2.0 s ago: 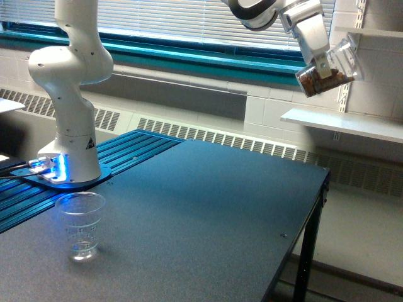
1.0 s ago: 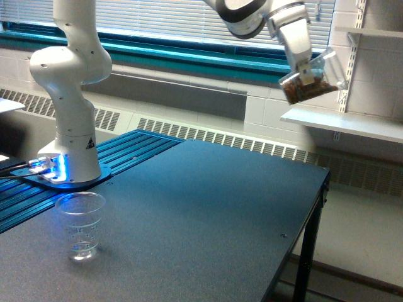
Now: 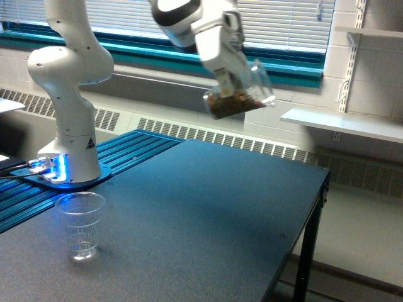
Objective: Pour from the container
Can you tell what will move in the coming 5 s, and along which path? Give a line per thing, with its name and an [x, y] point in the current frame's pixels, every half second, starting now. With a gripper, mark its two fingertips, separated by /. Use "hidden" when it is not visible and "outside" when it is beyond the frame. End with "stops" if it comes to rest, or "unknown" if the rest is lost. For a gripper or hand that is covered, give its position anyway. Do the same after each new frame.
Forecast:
clear plastic container: [240, 91] [212, 97] [169, 105] [129, 112] [99, 118] [71, 124] [62, 138] [64, 154] [65, 160] [65, 167] [65, 169]
brown almonds: [232, 104] [205, 109] [162, 116] [122, 123] [95, 129] [69, 133] [58, 145] [60, 158] [62, 164] [63, 171] [63, 173]
gripper: [236, 101]/[238, 102] [208, 106]/[210, 107] [166, 115]/[168, 116] [126, 121]/[129, 122] [99, 127]/[103, 128] [65, 130]/[69, 131] [53, 143]/[57, 144] [56, 155]/[59, 156] [56, 163]/[59, 164] [58, 167]/[61, 168] [61, 171]/[65, 171]

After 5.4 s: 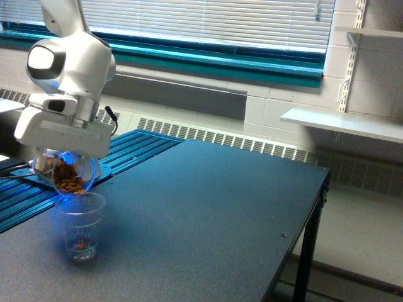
brown almonds: [64, 176] [63, 178] [63, 180] [63, 184] [68, 192] [71, 197] [72, 204] [72, 208] [73, 212] [73, 217] [74, 222]

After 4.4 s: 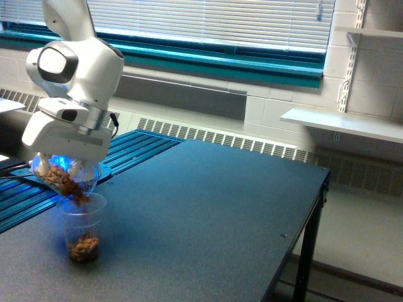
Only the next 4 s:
brown almonds: [73, 216] [74, 221] [75, 225] [75, 227] [76, 230] [78, 234] [80, 237] [83, 240] [83, 242]

